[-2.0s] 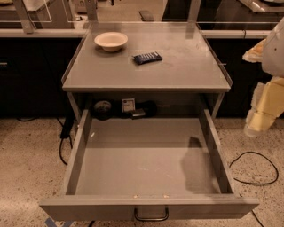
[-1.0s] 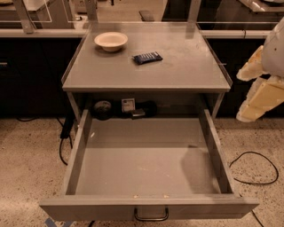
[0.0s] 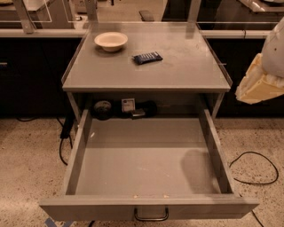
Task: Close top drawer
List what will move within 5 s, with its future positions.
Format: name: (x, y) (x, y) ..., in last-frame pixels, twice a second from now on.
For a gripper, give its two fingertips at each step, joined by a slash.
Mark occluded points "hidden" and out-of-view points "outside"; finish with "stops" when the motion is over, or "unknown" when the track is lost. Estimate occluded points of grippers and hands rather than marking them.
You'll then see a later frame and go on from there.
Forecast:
robot gripper: (237, 93)/(238, 98) (244, 110)/(245, 115) (250, 127)/(252, 132) (253, 141)/(255, 146) (249, 149)/(251, 155) (250, 154)/(252, 160) (254, 175)/(256, 181) (238, 197)/(240, 203) (213, 206)/(215, 211) (200, 209)/(202, 214) (195, 213)/(197, 219)

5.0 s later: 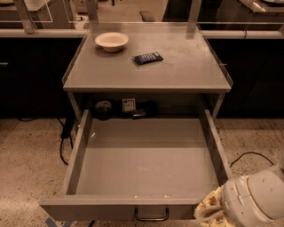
grey top drawer: (148, 161) (148, 161) (148, 161) (148, 155) (148, 155) (148, 151) (147, 147) (147, 141) (147, 137) (147, 137) (147, 133)
robot gripper: (195, 213)/(197, 219) (197, 218)/(199, 223) (198, 222)/(200, 225) (193, 212)/(195, 217) (190, 208)/(192, 213) (188, 202)/(189, 207) (185, 194)/(186, 199) (184, 187)/(186, 192) (182, 179)/(184, 184) (181, 174)/(183, 179) (181, 165)/(183, 170)

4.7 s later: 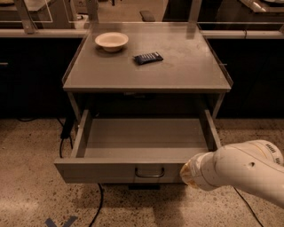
grey top drawer: (147, 137) (147, 130) (147, 128) (147, 127) (147, 125) (147, 123) (146, 121) (146, 119) (146, 115) (146, 111) (146, 111)
robot gripper: (181, 173)/(182, 178) (181, 161)/(183, 165) (180, 155)/(182, 160) (178, 153)/(180, 158) (177, 149)/(178, 153) (177, 144)/(178, 149) (177, 141)/(179, 145) (177, 138)/(179, 142) (175, 132)/(177, 136) (173, 127)/(174, 131) (172, 125)/(174, 129)

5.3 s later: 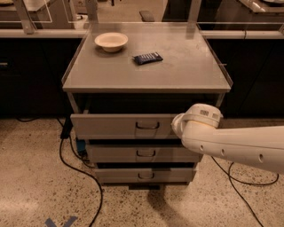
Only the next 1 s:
robot gripper: (172, 124)/(174, 128) (172, 118)/(174, 122) (174, 117)/(176, 121)

